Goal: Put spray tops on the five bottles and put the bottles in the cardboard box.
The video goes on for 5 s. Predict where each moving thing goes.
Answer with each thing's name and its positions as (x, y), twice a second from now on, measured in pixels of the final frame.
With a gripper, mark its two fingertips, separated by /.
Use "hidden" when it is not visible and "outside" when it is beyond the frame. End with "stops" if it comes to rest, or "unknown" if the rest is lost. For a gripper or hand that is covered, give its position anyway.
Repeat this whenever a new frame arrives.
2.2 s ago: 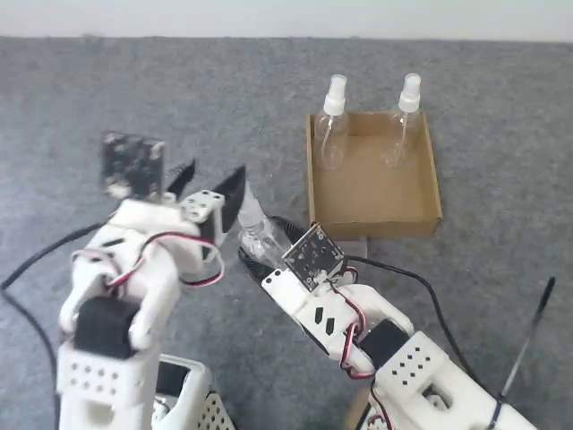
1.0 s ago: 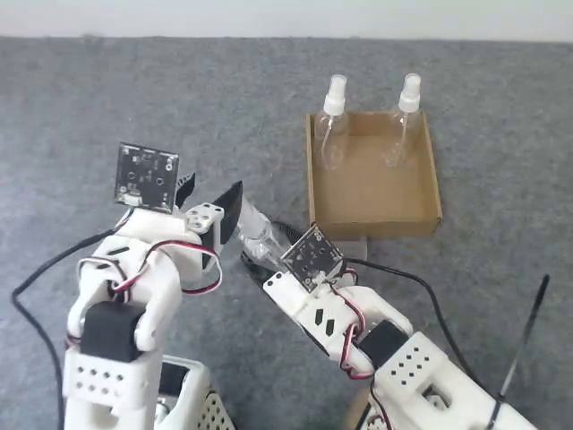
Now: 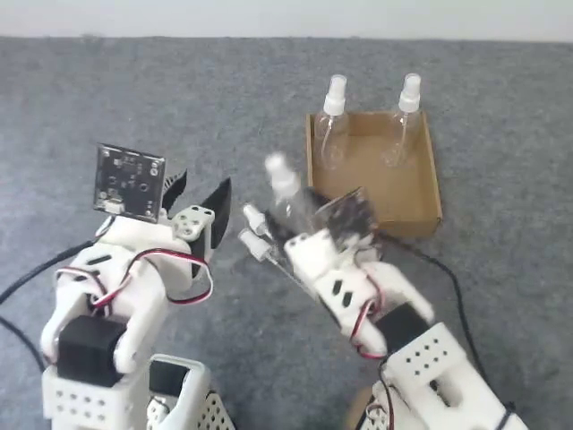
clear bottle with white spray top: (292, 204) (296, 190) (301, 176) (305, 161) (321, 161) (337, 160) (346, 161) (346, 164) (346, 164) hidden hidden
left gripper: (186, 170)/(229, 177) (201, 181)/(250, 191) (216, 192)/(272, 205) (231, 202)/(293, 219) (225, 200)/(268, 209) (219, 197)/(242, 199) (214, 195)/(227, 193) stops
right gripper: (266, 215)/(307, 189) (269, 199)/(311, 176) (271, 183)/(314, 163) (274, 168)/(318, 150) (294, 166)/(336, 153) (314, 164)/(354, 155) (326, 164)/(365, 158) (326, 167)/(365, 160) (326, 168)/(365, 161) (325, 178)/(370, 169) (324, 170)/(373, 161)

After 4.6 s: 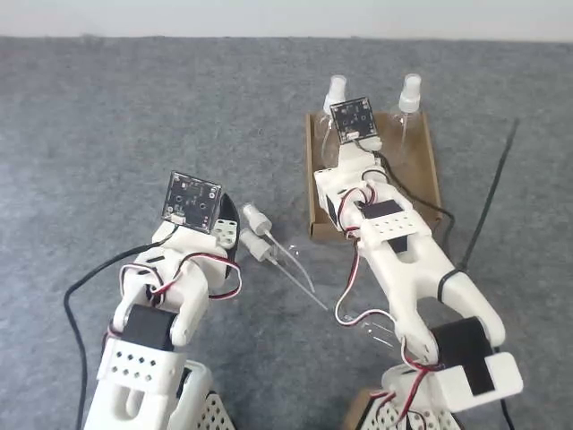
right gripper: (325, 181)/(371, 171) (323, 168)/(373, 159) (332, 140)/(383, 134) (354, 237)/(394, 222) (346, 326)/(372, 297) (360, 341)/(381, 314) (388, 332)/(411, 308) (429, 326)/(456, 307) (468, 327)/(496, 312) (472, 329)/(502, 316) (476, 332)/(507, 320)

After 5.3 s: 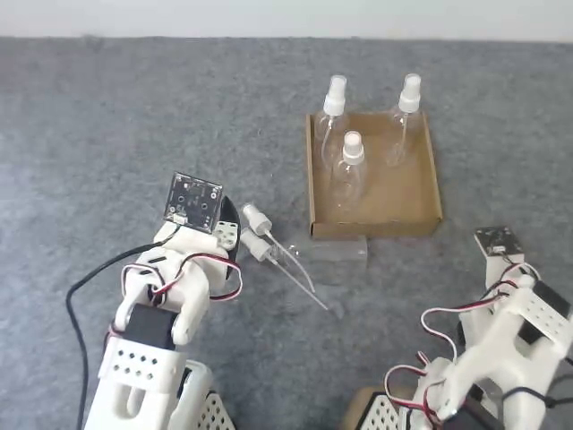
white spray top with tube: (272, 259) (272, 259) (272, 259) (272, 259) (266, 264) (229, 271) (217, 273) (199, 255) (204, 257) (225, 277) (230, 283)
left gripper: (214, 196)/(227, 195) (213, 193)/(227, 192) (217, 221)/(242, 224) (227, 238)/(257, 237) (236, 244)/(258, 240) (216, 244)/(238, 243) (207, 245)/(230, 245) (193, 226)/(216, 228) (204, 228)/(226, 233) (223, 247)/(245, 253) (228, 254)/(250, 261)
right gripper: (479, 333)/(510, 322) (500, 302)/(533, 297) (511, 275)/(545, 278) (511, 269)/(545, 274) stops

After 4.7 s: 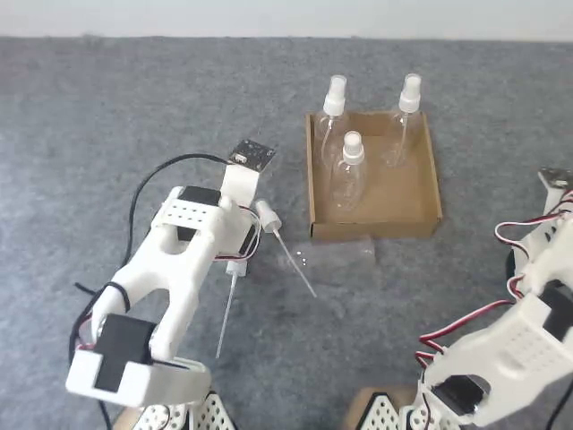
white spray top with tube: (233, 283) (228, 283) (231, 282) (234, 281) (236, 279) (236, 278) (233, 275) (223, 265) (215, 273) stops
left gripper: (227, 254)/(250, 259) (229, 254)/(250, 262) (232, 254)/(252, 261) (235, 253)/(255, 261) (237, 252)/(258, 261) (238, 251)/(259, 260) (237, 246)/(257, 255) (225, 232)/(246, 240) (213, 239)/(236, 245) stops
right gripper: (512, 269)/(546, 273) (512, 269)/(546, 273) (512, 269)/(546, 274) (511, 270)/(545, 274) (510, 271)/(544, 275) (510, 271)/(544, 275) (510, 271)/(544, 275) (510, 270)/(544, 275) (508, 266)/(544, 271) (504, 259)/(542, 265) (505, 262)/(542, 266)

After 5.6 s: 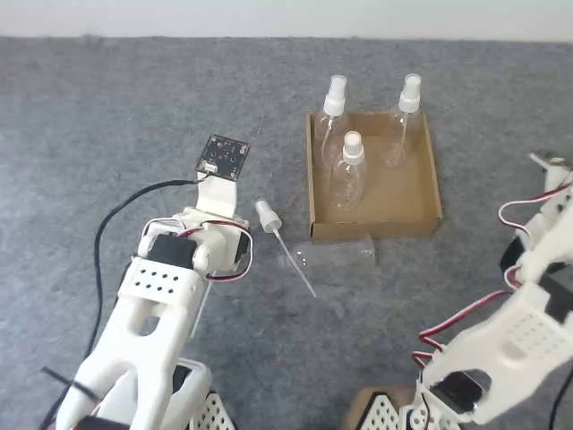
clear plastic bottle: hidden hidden hidden hidden (292, 255) (261, 255) (249, 255) (250, 254) (252, 252) (254, 252) (257, 254)
white spray top with tube: (213, 271) (213, 271) (213, 271) (192, 241) (172, 189) (160, 151) (177, 144) (202, 164) (220, 189) (226, 196) (227, 201)
left gripper: (211, 237)/(234, 244) (211, 237)/(234, 244) (211, 237)/(234, 244) (186, 199)/(209, 201) (159, 141)/(182, 138) (139, 108)/(163, 102) (155, 106)/(179, 99) (182, 129)/(206, 124) (201, 156)/(224, 152) (207, 165)/(230, 162) (208, 172)/(231, 169)
right gripper: (507, 265)/(542, 267) (482, 255)/(518, 252) (419, 268)/(453, 254) (337, 265)/(368, 243) (267, 259)/(297, 232) (231, 258)/(264, 229) (216, 257)/(251, 228) (218, 256)/(254, 227) (222, 256)/(259, 227) (224, 256)/(261, 227) (225, 255)/(265, 227)

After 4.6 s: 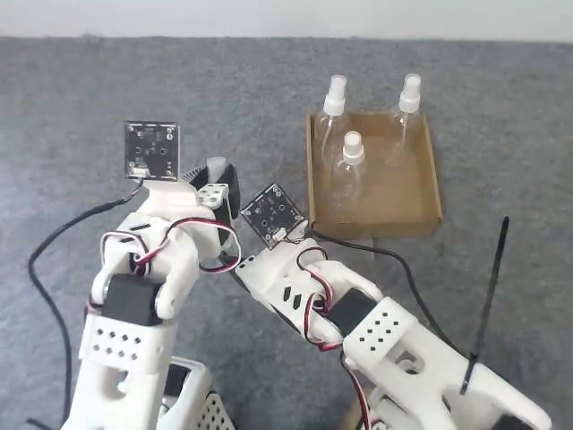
clear plastic bottle: (254, 252) (258, 254) (259, 252) (259, 251) (259, 251) (262, 252) (260, 251) (264, 253) (295, 215) (288, 187) (254, 189)
white spray top with tube: (227, 197) (227, 202) (233, 202) (238, 209) (241, 218) (245, 223) (243, 220) (251, 223) (284, 178) (275, 147) (237, 149)
left gripper: (208, 166)/(231, 163) (208, 174)/(231, 170) (215, 175)/(240, 171) (200, 166)/(230, 163) (181, 160)/(218, 157) (209, 187)/(244, 187) (188, 175)/(223, 175) (199, 192)/(229, 193) (194, 185)/(237, 195) (228, 208)/(283, 234) (232, 211)/(285, 242)
right gripper: (225, 255)/(261, 227) (226, 254)/(266, 228) (226, 248)/(265, 220) (228, 244)/(265, 218) (227, 245)/(266, 219) (229, 247)/(267, 220) (227, 244)/(267, 219) (232, 245)/(272, 219) (261, 202)/(306, 182) (254, 175)/(299, 157) (223, 184)/(265, 163)

